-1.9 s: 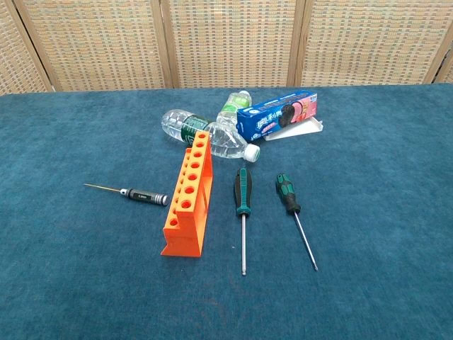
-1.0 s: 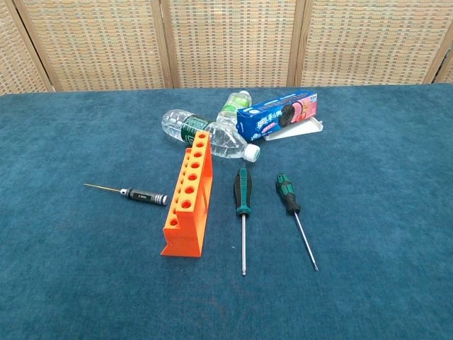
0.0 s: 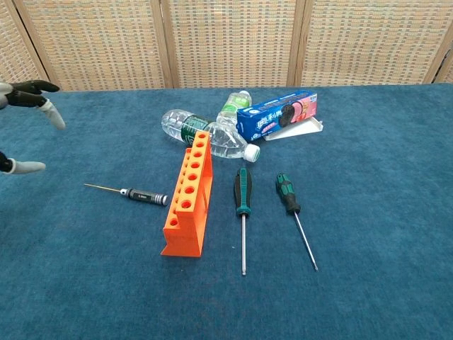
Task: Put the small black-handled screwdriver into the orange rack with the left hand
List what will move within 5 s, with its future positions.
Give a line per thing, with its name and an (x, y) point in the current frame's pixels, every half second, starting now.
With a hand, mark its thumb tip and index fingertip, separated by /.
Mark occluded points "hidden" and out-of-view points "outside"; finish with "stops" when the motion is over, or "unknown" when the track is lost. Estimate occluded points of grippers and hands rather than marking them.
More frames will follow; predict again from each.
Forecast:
small black-handled screwdriver: (136, 195) (136, 195) (136, 195) (136, 195) (136, 195) (136, 191) (128, 151) (117, 97) (152, 63) (192, 72) (191, 72)
left robot hand: (44, 166)/(63, 127) (110, 179)/(122, 152) (133, 198)/(142, 174) (146, 203)/(153, 183) (155, 206)/(159, 189) (157, 200)/(158, 186) (139, 153)/(135, 139) (120, 87)/(113, 74) (156, 40)/(144, 29) (200, 45)/(185, 35) (200, 44)/(184, 35)

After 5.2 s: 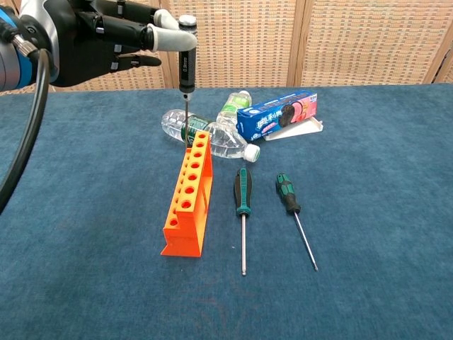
small black-handled screwdriver: (187, 70) (187, 83) (191, 83) (192, 84) (193, 88) (196, 93) (197, 95) (198, 106) (196, 122) (196, 136) (194, 141)
left robot hand: (195, 42)/(179, 33) (195, 55)/(179, 46) (198, 53)/(182, 46) (199, 54)/(183, 47) (201, 58)/(186, 50) (205, 64)/(190, 55) (206, 67)/(191, 57) (207, 78)/(193, 69) (203, 97)/(190, 87) (203, 114)/(190, 104) (199, 119)/(186, 109)

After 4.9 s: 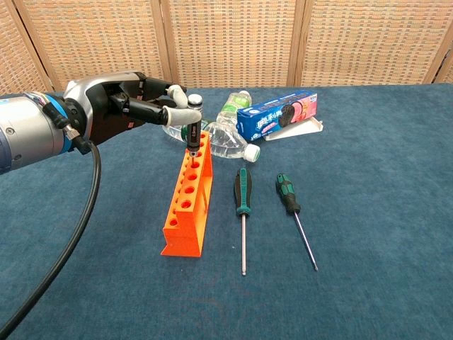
small black-handled screwdriver: (194, 138) (193, 149) (194, 151) (196, 154) stops
left robot hand: (200, 116)/(186, 106) (199, 127)/(186, 118) (201, 131)/(188, 122) (203, 134)/(190, 125) (198, 137)/(185, 129) (191, 139)/(178, 131) (195, 141)/(186, 130) (197, 137)/(199, 115) (160, 121)/(167, 80) (110, 109)/(120, 52) outside

